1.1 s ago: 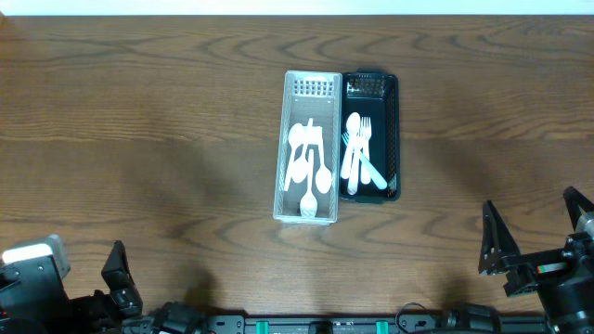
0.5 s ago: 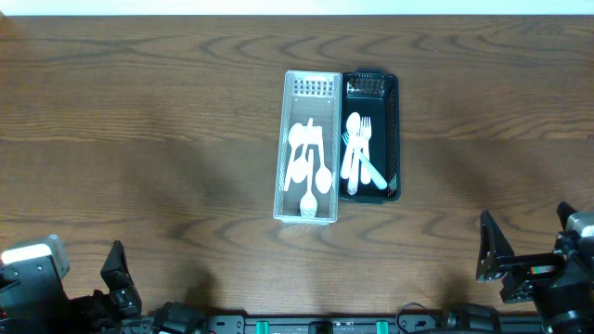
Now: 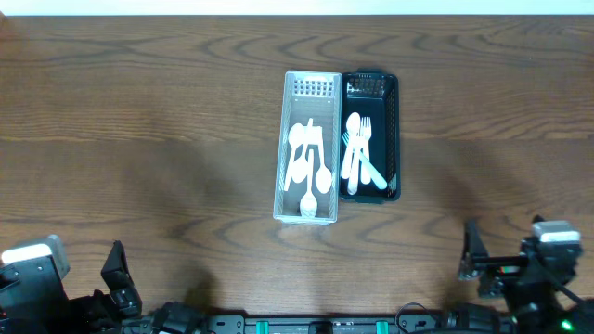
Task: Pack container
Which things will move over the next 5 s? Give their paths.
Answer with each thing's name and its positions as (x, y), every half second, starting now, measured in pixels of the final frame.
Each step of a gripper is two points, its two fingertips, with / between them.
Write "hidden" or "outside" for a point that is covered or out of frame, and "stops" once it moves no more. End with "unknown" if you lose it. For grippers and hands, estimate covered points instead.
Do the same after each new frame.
robot's left gripper: (41, 262)/(119, 245) (41, 262)/(119, 245) (41, 262)/(119, 245) (41, 262)/(119, 245) (41, 262)/(119, 245) (46, 220)/(115, 191) (111, 210)/(161, 188) (131, 220)/(176, 200) stops
robot's right gripper: (467, 220)/(532, 218) (427, 215)/(477, 209) (418, 221)/(464, 214) stops

